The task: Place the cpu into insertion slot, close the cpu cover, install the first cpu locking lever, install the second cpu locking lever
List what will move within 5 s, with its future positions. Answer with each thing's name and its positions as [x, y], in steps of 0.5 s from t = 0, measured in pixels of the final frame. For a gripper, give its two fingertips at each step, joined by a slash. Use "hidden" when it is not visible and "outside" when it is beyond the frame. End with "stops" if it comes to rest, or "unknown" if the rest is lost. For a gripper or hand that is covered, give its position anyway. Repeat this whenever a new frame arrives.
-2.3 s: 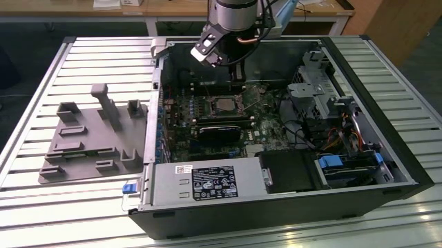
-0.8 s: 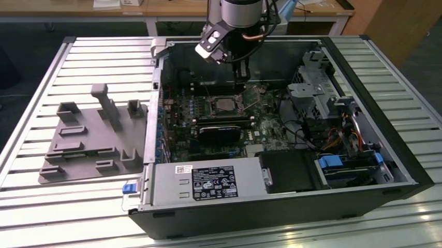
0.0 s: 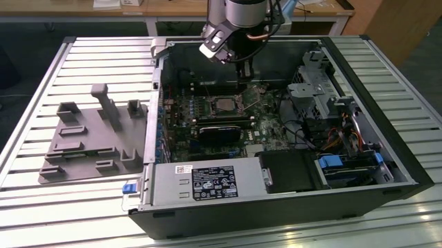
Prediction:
gripper: [241, 92]/[241, 92] [247, 91]/[247, 91] [252, 91]/[252, 91] [259, 91]/[259, 91] [262, 91]/[262, 91] [265, 92]/[265, 92] [266, 94]/[265, 94] [264, 96]/[264, 96] [264, 98]/[264, 98] [263, 98]/[263, 98] [258, 98]/[258, 98]

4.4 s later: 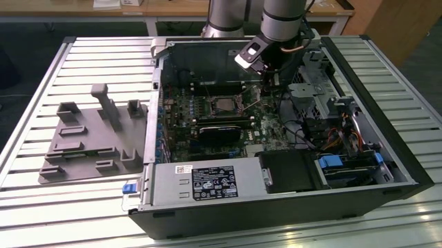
metal CPU socket cover: [250, 98] [249, 97] [248, 96] [248, 96] [246, 95] [244, 94] [240, 94] [238, 94] [235, 95] [233, 95] [229, 99]
gripper: [263, 98]/[263, 98] [259, 98]/[259, 98] [255, 99]/[255, 98] [255, 99]/[255, 98] [253, 99]/[253, 99] [249, 99]/[249, 99] [245, 99]/[245, 99] [242, 99]/[242, 99] [240, 100]/[240, 100] [238, 100]/[238, 100] [235, 100]/[235, 100]

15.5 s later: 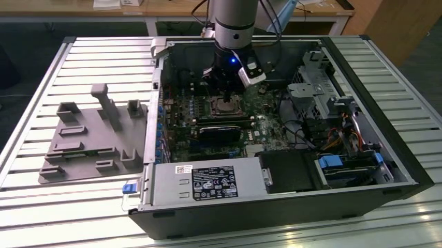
gripper: [227, 102]/[227, 102] [227, 102]/[227, 102] [227, 101]/[227, 101] [227, 101]/[227, 101] [227, 101]/[227, 101] [227, 99]/[227, 99] [227, 96]/[227, 96] [228, 94]/[228, 94] [228, 94]/[228, 94] [225, 94]/[225, 94] [221, 94]/[221, 94]

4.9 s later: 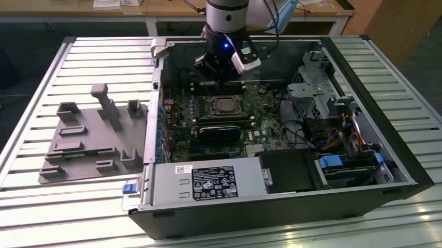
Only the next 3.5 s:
gripper: [221, 94]/[221, 94] [217, 94]/[217, 94] [213, 94]/[213, 94] [210, 95]/[210, 95] [208, 95]/[208, 95] [205, 94]/[205, 94] [203, 93]/[203, 93] [201, 92]/[200, 92]

